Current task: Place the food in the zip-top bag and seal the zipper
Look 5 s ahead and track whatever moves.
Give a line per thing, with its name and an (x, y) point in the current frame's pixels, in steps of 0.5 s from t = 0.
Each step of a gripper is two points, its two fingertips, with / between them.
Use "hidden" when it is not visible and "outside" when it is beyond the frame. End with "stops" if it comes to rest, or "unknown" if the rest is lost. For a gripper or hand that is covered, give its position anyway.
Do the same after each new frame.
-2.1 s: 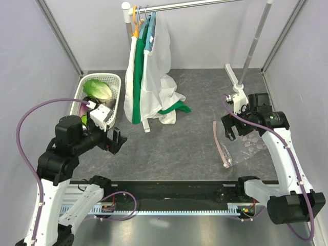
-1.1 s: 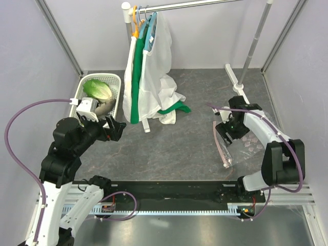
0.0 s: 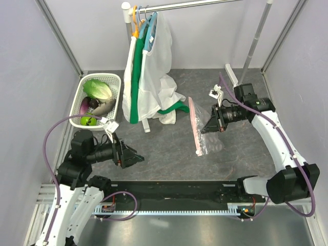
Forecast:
clear zip-top bag with pink zipper: (206, 129) (190, 150) (187, 152) (184, 153) (183, 153) (181, 147) (180, 142) (180, 135) (177, 123) (174, 119) (178, 119)
robot's left gripper: (137, 151)/(144, 157) (148, 145)/(150, 147) (157, 149)/(159, 149) (159, 146)/(160, 146) (162, 146)/(162, 145) (161, 147)/(161, 147) (153, 145)/(153, 145) (166, 135)/(166, 135) (173, 118)/(173, 118) (183, 117)/(183, 117) (184, 118)/(184, 118)
robot's right gripper: (201, 131)/(201, 131) (182, 149)/(182, 149) (173, 154)/(173, 154) (171, 155)/(171, 155) (171, 155)/(171, 155) (172, 154)/(172, 154) (184, 146)/(185, 144) (180, 125)/(188, 117) (187, 125)/(193, 118) (186, 124)/(193, 118) (187, 118)/(192, 115)

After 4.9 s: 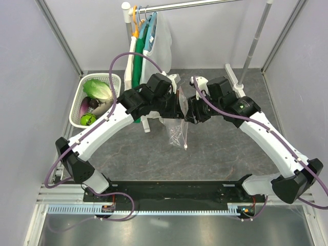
clear zip-top bag with pink zipper: (176, 119) (185, 119) (200, 111) (194, 140) (190, 143) (192, 140) (193, 138) (194, 138) (193, 138) (190, 138) (186, 138)
green lettuce head: (98, 90) (98, 90) (98, 90) (98, 90) (98, 90) (98, 90) (98, 90) (98, 91) (108, 88) (126, 80) (143, 73)
robot's left gripper: (184, 117)/(184, 117) (182, 120)/(182, 120) (171, 126)/(171, 126) (169, 139)/(169, 139) (156, 139)/(162, 145) (100, 103)/(112, 95) (80, 91)/(92, 80) (88, 91)/(100, 82) (95, 91)/(101, 87) (87, 71)/(89, 69) (90, 48)/(93, 48)
robot's right gripper: (186, 119)/(191, 115) (200, 112)/(200, 112) (217, 119)/(217, 119) (203, 138)/(203, 138) (197, 138)/(197, 138) (194, 134)/(194, 134) (194, 133)/(194, 133) (194, 133)/(194, 133) (194, 133)/(194, 133) (194, 133)/(194, 133) (189, 131)/(189, 131)

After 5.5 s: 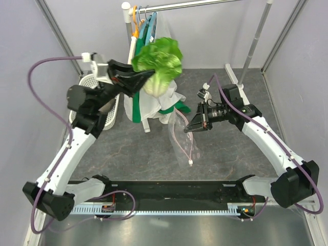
clear zip-top bag with pink zipper: (183, 138) (187, 141) (190, 141) (198, 142) (205, 143) (213, 145) (217, 129) (207, 123) (200, 122) (184, 120) (179, 121)
green lettuce head: (159, 66) (198, 111) (195, 121) (192, 117) (188, 126) (185, 138) (183, 146) (178, 138) (173, 110) (168, 87) (185, 86)
robot's left gripper: (153, 66)/(154, 69) (195, 111)/(196, 113) (188, 119)/(189, 121) (184, 117)/(185, 120) (184, 119)/(186, 120) (183, 129)/(185, 130) (186, 150)/(188, 151) (179, 135)/(180, 136) (175, 100)/(177, 101) (165, 78)/(167, 78) (170, 75)/(172, 76)
robot's right gripper: (185, 130)/(185, 130) (189, 133)/(189, 133) (191, 130)/(191, 130) (192, 127)/(192, 127) (193, 128)/(193, 128) (194, 128)/(194, 128) (195, 123)/(195, 123) (197, 128)/(197, 128) (197, 114)/(197, 114) (189, 100)/(189, 100) (189, 117)/(189, 117)

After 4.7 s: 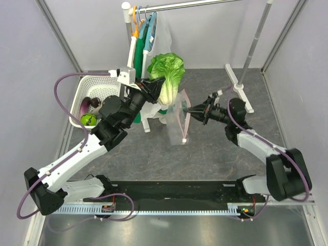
clear zip-top bag with pink zipper: (178, 119) (181, 123) (181, 123) (181, 126) (181, 124) (181, 125) (182, 127) (184, 130) (187, 132) (189, 134) (190, 137)
green lettuce head: (167, 76) (199, 93) (205, 106) (194, 105) (190, 101) (189, 100) (188, 99) (195, 107) (189, 111) (185, 115) (185, 122)
robot's left gripper: (161, 76)/(164, 76) (190, 86)/(192, 87) (200, 103)/(202, 104) (190, 102)/(192, 102) (184, 102)/(186, 104) (192, 102)/(194, 104) (185, 98)/(187, 100) (197, 104)/(198, 105) (182, 105)/(183, 106) (185, 111)/(187, 113) (187, 116)/(188, 118)
robot's right gripper: (185, 110)/(185, 110) (191, 117)/(191, 117) (191, 116)/(191, 116) (192, 117)/(192, 117) (192, 117)/(192, 117) (192, 118)/(192, 118) (192, 119)/(192, 119) (192, 120)/(192, 120) (192, 121)/(192, 121) (192, 122)/(192, 122) (195, 121)/(195, 121)

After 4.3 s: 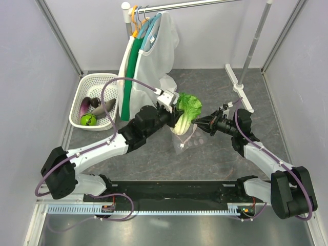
clear zip-top bag with pink zipper: (189, 133) (190, 136) (191, 139) (194, 142) (198, 145) (202, 151) (203, 157) (206, 163) (208, 167) (209, 166) (211, 158)
green lettuce head: (186, 113) (185, 119) (184, 126) (184, 133) (184, 138) (186, 144) (186, 152) (189, 158) (189, 162) (189, 159) (190, 153)
robot's left gripper: (182, 109)/(184, 110) (189, 115)/(190, 117) (183, 125)/(183, 128) (188, 136)/(187, 139) (187, 137)/(187, 139) (187, 140)/(187, 142) (186, 146)/(186, 148) (185, 153)/(186, 154) (180, 153)/(187, 161) (174, 158)/(182, 162) (185, 159)/(185, 159)
robot's right gripper: (192, 121)/(192, 121) (194, 121)/(194, 121) (196, 122)/(196, 122) (196, 127)/(196, 127) (196, 129)/(196, 129) (196, 130)/(196, 130) (196, 138)/(196, 138) (197, 144)/(197, 144) (199, 150)/(199, 150) (199, 150)/(199, 150) (195, 147)/(195, 147)

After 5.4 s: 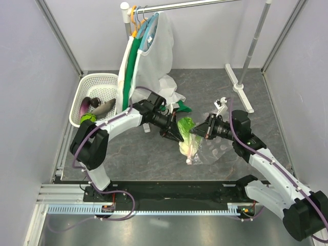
clear zip-top bag with pink zipper: (210, 142) (210, 124) (206, 139) (206, 139) (207, 140) (207, 140) (206, 142) (205, 144) (202, 142) stops
green lettuce head: (188, 136) (182, 120) (182, 122) (192, 131) (204, 129) (202, 134) (199, 135) (198, 136) (199, 139) stops
robot's left gripper: (183, 141)/(183, 141) (177, 128)/(177, 128) (177, 125)/(177, 125) (190, 139)/(190, 139) (195, 133)/(195, 133) (195, 145)/(195, 145) (189, 138)/(189, 138) (186, 143)/(188, 148) (175, 128)/(180, 135) (180, 139)/(182, 141) (181, 139)/(185, 142)
robot's right gripper: (190, 131)/(190, 131) (193, 130)/(193, 130) (198, 134)/(198, 134) (205, 148)/(205, 148) (207, 151)/(207, 151) (206, 150)/(206, 150) (202, 146)/(202, 146) (201, 143)/(201, 143) (204, 151)/(204, 151) stops

